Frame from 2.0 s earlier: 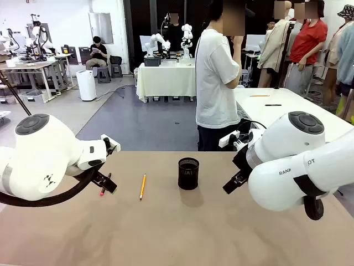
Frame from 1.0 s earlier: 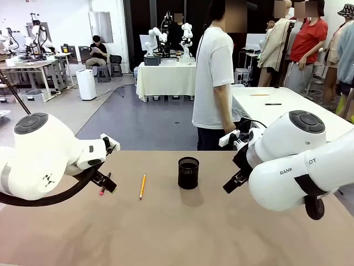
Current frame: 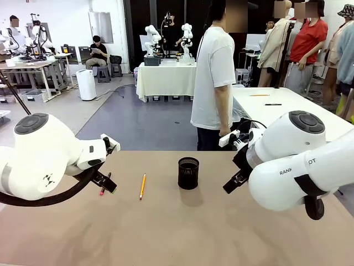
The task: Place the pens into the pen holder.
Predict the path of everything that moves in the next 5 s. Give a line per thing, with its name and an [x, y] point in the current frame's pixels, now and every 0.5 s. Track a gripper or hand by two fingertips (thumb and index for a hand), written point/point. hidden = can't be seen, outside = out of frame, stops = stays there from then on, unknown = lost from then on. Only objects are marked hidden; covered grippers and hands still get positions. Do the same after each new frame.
hand on the left: [230, 134]/[226, 137] [231, 134]/[229, 137] [232, 133]/[230, 136] [233, 132]/[230, 136] [233, 132]/[230, 136] [234, 134]/[231, 138] [235, 136]/[232, 139] [236, 136]/[233, 140] [237, 136]/[233, 140] [236, 136]/[233, 140] [234, 137]/[230, 140]
robot's left gripper: [113, 191]/[96, 179] [114, 192]/[96, 180] [126, 185]/[110, 176] [113, 159]/[102, 152] [91, 132]/[84, 124] [79, 117]/[72, 109] [73, 109]/[64, 100] [72, 105]/[63, 94] [72, 106]/[63, 95] [72, 106]/[63, 95] [90, 116]/[78, 108]
robot's right gripper: [243, 177]/[225, 190] [241, 180]/[223, 192] [237, 175]/[218, 183] [243, 144]/[228, 151] [264, 118]/[253, 124] [284, 94]/[275, 100] [303, 86]/[295, 92] [308, 88]/[300, 94] stops

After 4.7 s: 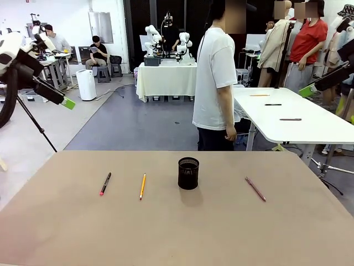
orange pencil: [259, 95] [259, 95] [259, 95] [254, 92] [249, 88] [247, 87] [249, 90] [251, 92] [252, 94] [253, 86] [251, 85]
black pen with red end: [273, 105] [273, 105] [273, 105] [273, 105] [273, 105] [273, 105] [273, 105] [272, 102] [271, 97] [253, 87] [251, 86]
hand on the left: [236, 136]/[233, 140] [232, 137]/[228, 140] [227, 138]/[223, 141] [235, 118]/[232, 121] [243, 97]/[242, 101] [248, 86]/[249, 90] [252, 89]/[253, 92] [254, 90]/[255, 93] [255, 90]/[256, 93] [256, 84]/[257, 88] [267, 97]/[270, 97]
hand on the right: outside outside [257, 95]/[262, 95] [252, 91]/[256, 91] [247, 86]/[250, 88] [248, 85]/[251, 87] [258, 91]/[262, 91] [264, 95]/[268, 95] [268, 98]/[272, 98] [254, 84]/[256, 86] [251, 84]/[253, 87]
robot's left gripper: [73, 106]/[64, 97] [102, 127]/[87, 119] [121, 158]/[103, 149] [124, 160]/[106, 151] [124, 160]/[105, 151] [138, 165]/[117, 158] [146, 173]/[125, 167] [155, 181]/[135, 177] [152, 178]/[132, 175] [151, 179]/[132, 176] [148, 180]/[134, 178]

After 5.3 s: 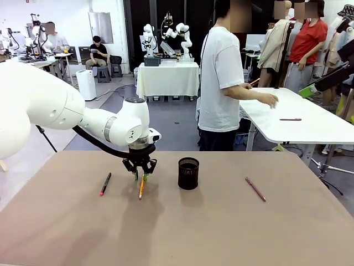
yellow pencil: [142, 187] [140, 186] [139, 186] [144, 169] [150, 151] [152, 146] [150, 142] [154, 130] [138, 114] [112, 96] [104, 92]
orange pencil: [251, 84] [248, 84] [247, 84] [249, 85] [251, 85] [254, 86] [239, 91] [222, 98] [218, 105] [229, 110] [227, 111]
black pen with red end: [250, 86] [248, 85] [247, 86] [248, 86] [248, 87] [250, 89] [237, 92] [220, 99] [210, 104] [205, 113] [196, 137]
brown pen: [290, 119] [288, 119] [263, 102] [246, 92] [246, 92] [249, 88] [236, 92] [222, 95] [218, 102] [229, 107] [226, 110]
hand on the left: [274, 105]/[278, 102] [281, 116]/[285, 114] [262, 101]/[265, 102] [248, 90]/[250, 94] [249, 92]/[251, 96] [249, 91]/[251, 94] [240, 92]/[242, 95] [219, 95]/[222, 100] [207, 100]/[209, 104] [199, 106]/[201, 111] [193, 128]/[195, 132]
hand on the right: [249, 84]/[252, 87] outside [247, 84]/[250, 86] [248, 84]/[251, 86] [249, 85]/[252, 87] [252, 86]/[255, 88] [238, 88]/[241, 92] [223, 97]/[224, 103] [217, 103]/[216, 109] [227, 108]/[226, 113] [225, 109]/[223, 114]
robot's left gripper: [146, 179]/[137, 178] [143, 179]/[141, 179] [142, 179]/[141, 179] [146, 166]/[144, 166] [155, 135]/[154, 136] [158, 134]/[158, 134] [156, 133]/[156, 133] [162, 115]/[162, 115] [142, 101]/[142, 102] [111, 79]/[111, 79] [93, 72]/[93, 72]

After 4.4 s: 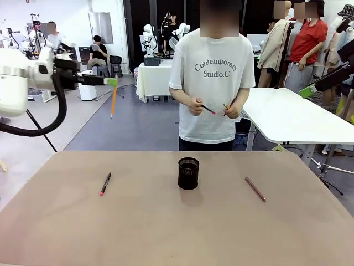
yellow pencil: [114, 96] [106, 93] [97, 89] [94, 88] stops
orange pencil: [229, 110] [227, 111] [225, 112] [223, 114] [216, 113] [193, 122] [182, 143] [185, 163] stops
black pen with red end: [206, 108] [198, 132] [190, 156] [186, 167] [186, 169] stops
brown pen: [230, 107] [226, 109] [223, 112] [223, 113] [218, 112] [223, 114] [227, 117] [223, 118] [212, 120] [193, 127] [185, 158]
hand on the left: [200, 102]/[202, 107] [194, 123]/[196, 128] [188, 145]/[190, 149] [192, 131]/[191, 135] [203, 110]/[203, 114] [188, 112]/[189, 117] [177, 129]/[179, 133] [184, 135]/[186, 139] [206, 112]/[205, 117] [191, 114]/[190, 119] [181, 142]/[183, 147]
hand on the right: [228, 108]/[226, 112] [226, 109]/[224, 114] [223, 109]/[222, 115] [222, 110]/[220, 116] [216, 111]/[214, 116] [221, 113]/[220, 118] [226, 115]/[225, 119] [223, 116]/[220, 120] [212, 115]/[209, 120] [216, 121]/[219, 127] [222, 127]/[227, 134]
robot's left gripper: [116, 83]/[117, 83] [94, 72]/[93, 72] stops

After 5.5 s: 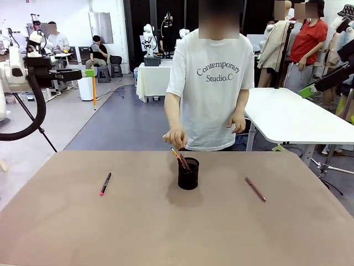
yellow pencil: [94, 88] [94, 88] [94, 88] [115, 96] [145, 108] [174, 119] [183, 130] [183, 130] [191, 146] [190, 159] [182, 166]
hand on the left: [183, 142]/[180, 148] [206, 131]/[203, 135] [189, 142]/[185, 146] outside outside outside outside outside outside outside outside
hand on the right: [228, 127]/[233, 132] [238, 126]/[242, 133] [240, 137]/[243, 142] outside outside outside outside outside outside outside outside
robot's left gripper: [94, 73]/[94, 73] [94, 73]/[94, 73] [94, 73]/[94, 73] [110, 83]/[110, 83] [149, 101]/[149, 100] [172, 107]/[172, 106] [181, 119]/[181, 118] [182, 120]/[182, 119] [192, 134]/[191, 133] [190, 141]/[190, 140] [190, 143]/[189, 137]

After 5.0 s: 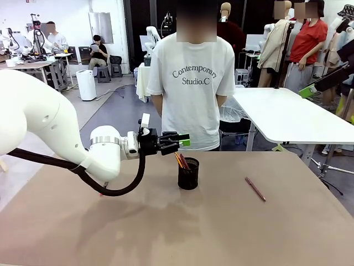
robot's left gripper: [190, 143]/[189, 137] [187, 141]/[186, 129] [174, 143]/[171, 130] [148, 140]/[144, 126] [124, 154]/[118, 142] [118, 160]/[107, 151] [119, 161]/[109, 151] [106, 171]/[91, 162] [109, 179]/[90, 175] [109, 180]/[90, 176] [115, 179]/[95, 176]

